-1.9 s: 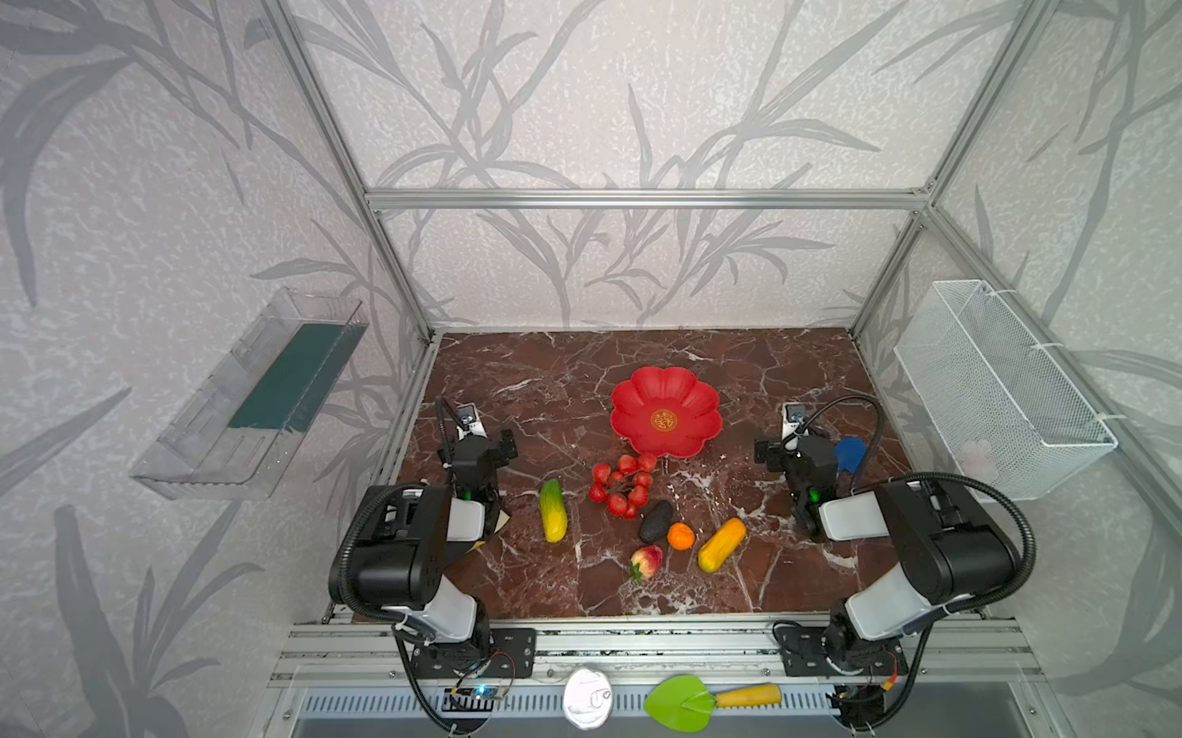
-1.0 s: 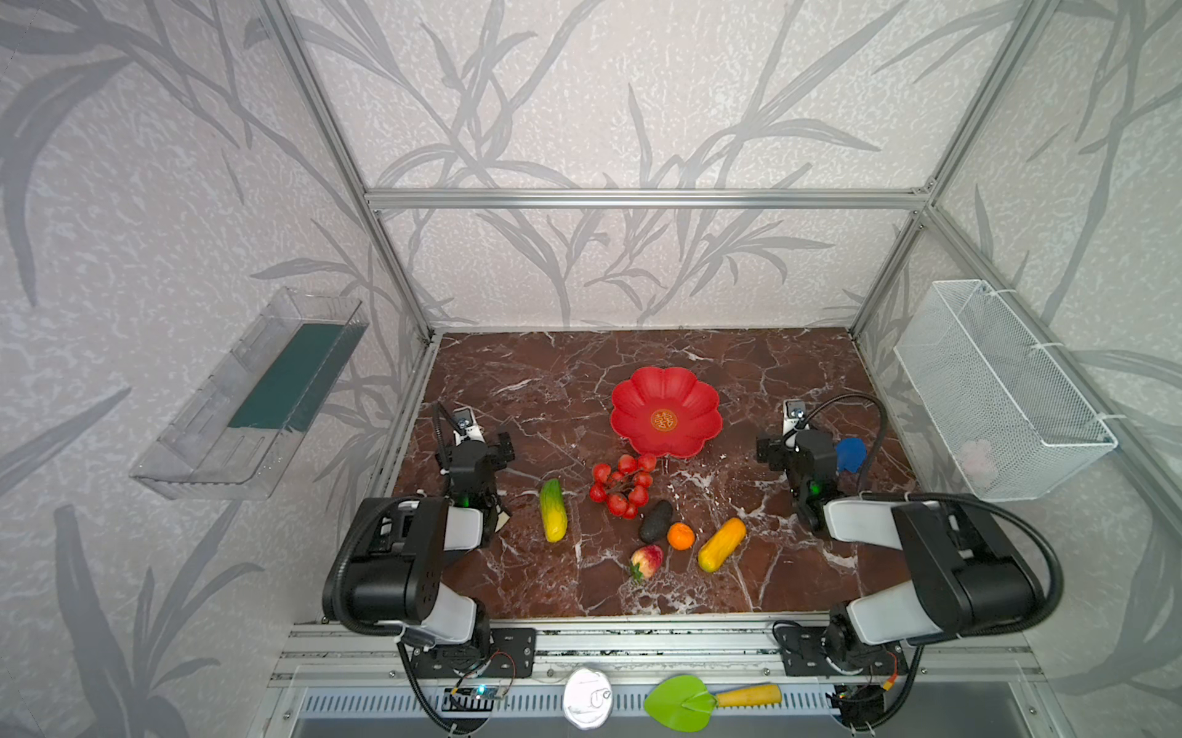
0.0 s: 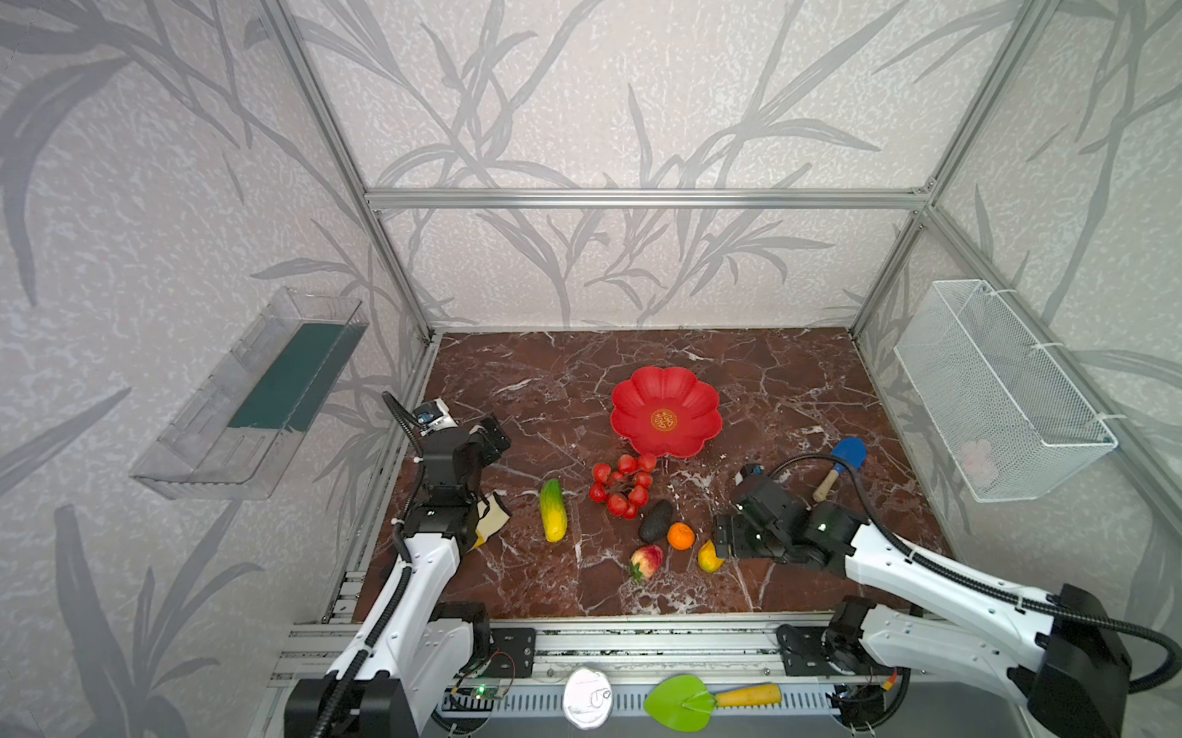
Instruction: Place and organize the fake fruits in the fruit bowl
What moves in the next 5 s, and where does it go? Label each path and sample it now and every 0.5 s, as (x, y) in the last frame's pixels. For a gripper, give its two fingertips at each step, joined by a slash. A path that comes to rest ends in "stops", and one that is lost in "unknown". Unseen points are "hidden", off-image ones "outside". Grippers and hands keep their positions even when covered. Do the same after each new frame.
yellow-orange oblong fruit: (722, 544) (715, 537) (717, 481) (679, 430) (652, 407) (654, 411) stops
green-yellow oblong fruit: (552, 511) (552, 511) (552, 511) (552, 511) (552, 511) (552, 511) (551, 512) (552, 506) (573, 421) (622, 406) (639, 411)
left gripper: (452, 417)/(493, 413) (452, 420)/(493, 416) (452, 424)/(493, 420) (459, 434)/(496, 435) (468, 446)/(504, 453) (508, 465)/(539, 476) (534, 489)/(561, 500) (539, 497)/(563, 506) (561, 413)/(585, 421) (613, 393)/(633, 400) (629, 395)/(651, 400)
right gripper: (711, 537)/(737, 511) (706, 540)/(729, 524) (706, 497)/(729, 484) (671, 445)/(692, 434) (645, 417)/(664, 407) (662, 417)/(671, 400) (676, 424)/(678, 401) (680, 433)/(682, 409) (694, 435)/(694, 413) (707, 454)/(709, 432) (706, 464)/(712, 442)

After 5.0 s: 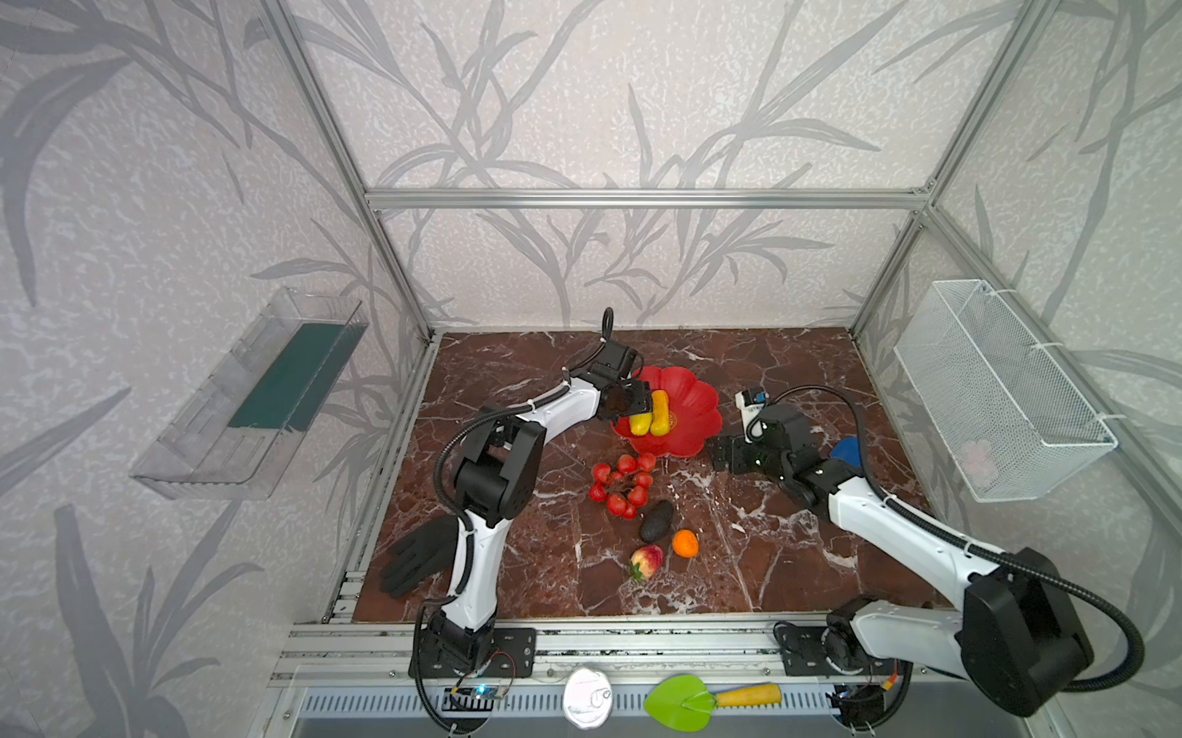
small orange: (685, 544) (685, 544) hidden (702, 511) hidden hidden (678, 413) stops
left gripper: (630, 399)/(652, 404) (615, 339)/(641, 349) (546, 400)/(577, 404) (517, 420)/(551, 423) (509, 435)/(543, 440) (544, 456)/(570, 468) (583, 488)/(600, 506) (621, 539)/(622, 569) (648, 544)/(640, 577) (652, 544)/(658, 574) (652, 546)/(658, 576)
right gripper: (707, 459)/(713, 437) (685, 522)/(704, 502) (678, 550)/(697, 531) (688, 530)/(705, 510) (686, 442)/(698, 424) (672, 421)/(683, 404) (675, 410)/(678, 389) (691, 425)/(693, 401) (698, 437)/(700, 415) stops

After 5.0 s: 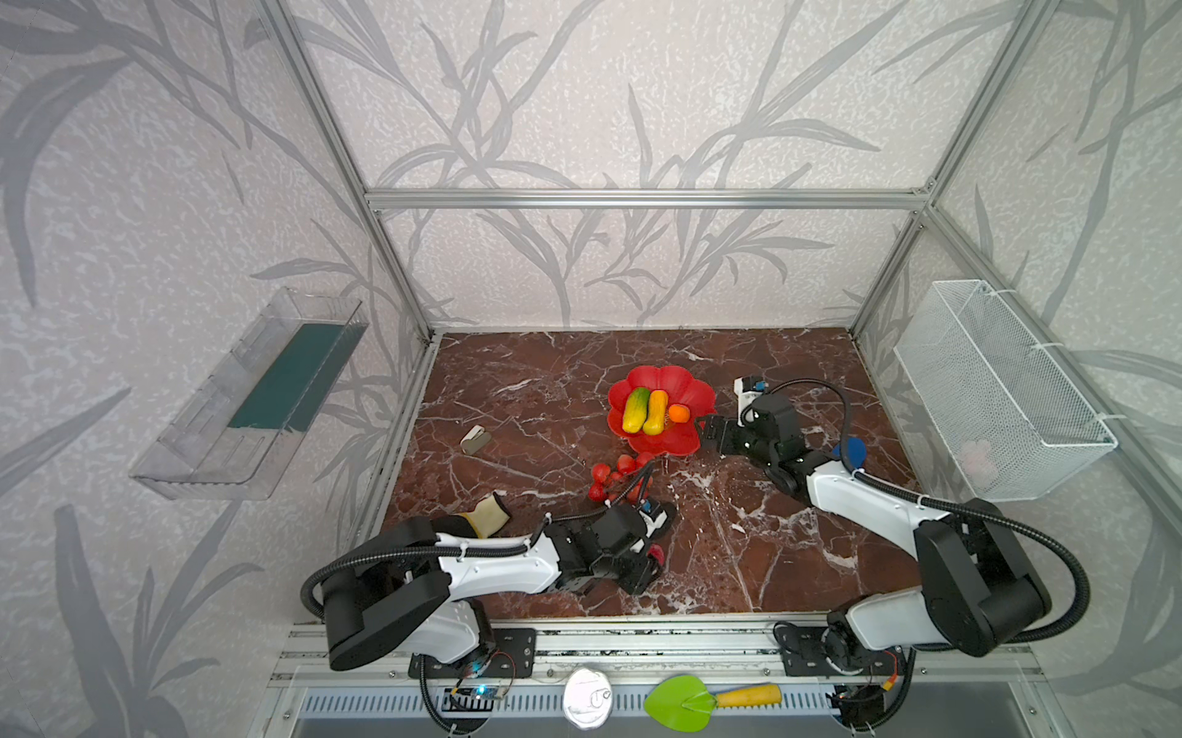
red-yellow strawberry: (648, 561) (663, 494) hidden hidden (670, 435) stops
dark avocado: (656, 520) (656, 520) (656, 520) (656, 520) (656, 520) (655, 520) (654, 520) (669, 513) (691, 427) stops
left gripper: (652, 546)/(658, 576) (657, 481)/(672, 507) (667, 426)/(683, 441) (669, 423)/(689, 439) (658, 389)/(678, 402) (560, 427)/(583, 435) (524, 431)/(554, 435) (516, 436)/(547, 440) (526, 443)/(556, 448) (555, 454)/(580, 461) (582, 469)/(602, 482)
right gripper: (704, 439)/(706, 417) (704, 441)/(707, 419) (711, 443)/(717, 421) (713, 445)/(718, 423) (704, 463)/(709, 443) (662, 518)/(674, 496) (646, 526)/(662, 504) (659, 520)/(671, 497) (684, 437)/(692, 412) (686, 424)/(693, 401) (687, 428)/(693, 403)

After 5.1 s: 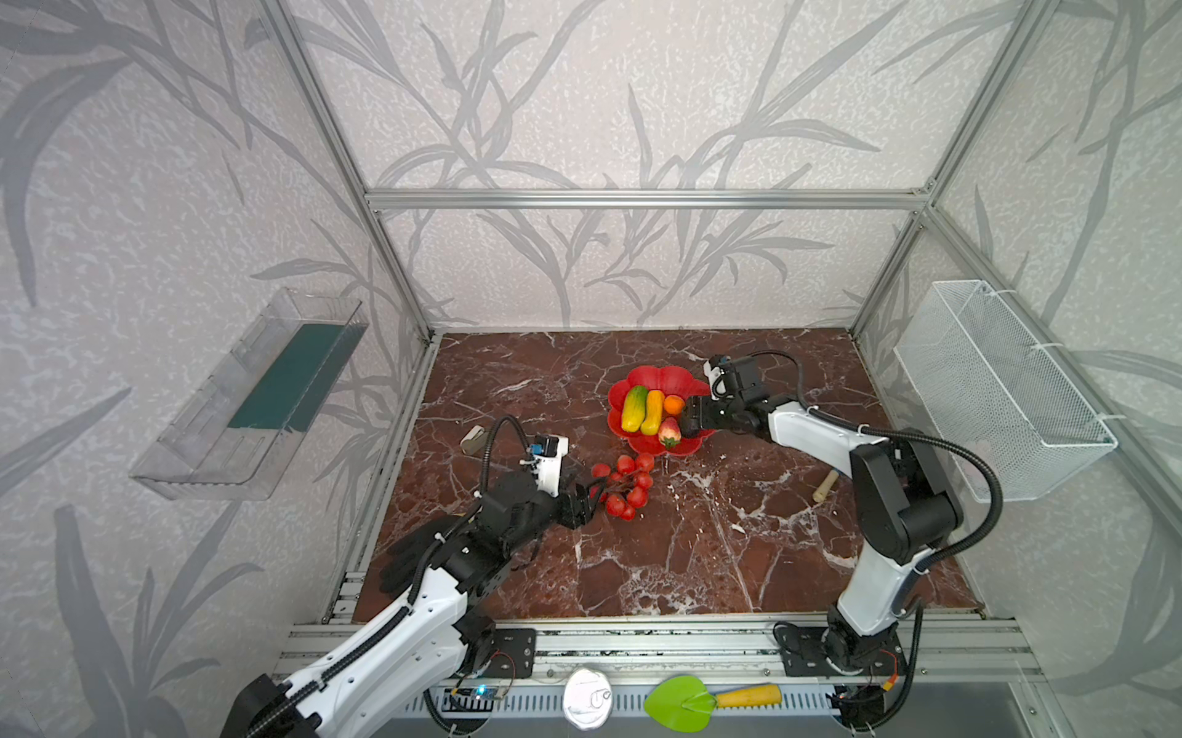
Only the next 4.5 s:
bunch of red fruits: (624, 485) (624, 485) (624, 485) (637, 489) (649, 463) (676, 413) (674, 395) stops
left gripper: (587, 472)/(606, 487) (602, 482)/(615, 496) (610, 482)/(618, 492) (615, 482)/(621, 489) (624, 454)/(629, 462) (645, 405)/(649, 414) (644, 386)/(648, 397) (614, 393)/(624, 411) (489, 448)/(533, 453) (455, 442)/(511, 441)
right gripper: (687, 428)/(693, 402) (700, 423)/(702, 397) (707, 428)/(708, 403) (709, 430)/(711, 406) (712, 430)/(715, 406) (721, 430)/(725, 406) (736, 430)/(738, 407) (742, 435)/(751, 414) (747, 451)/(782, 438) (757, 444)/(802, 435)

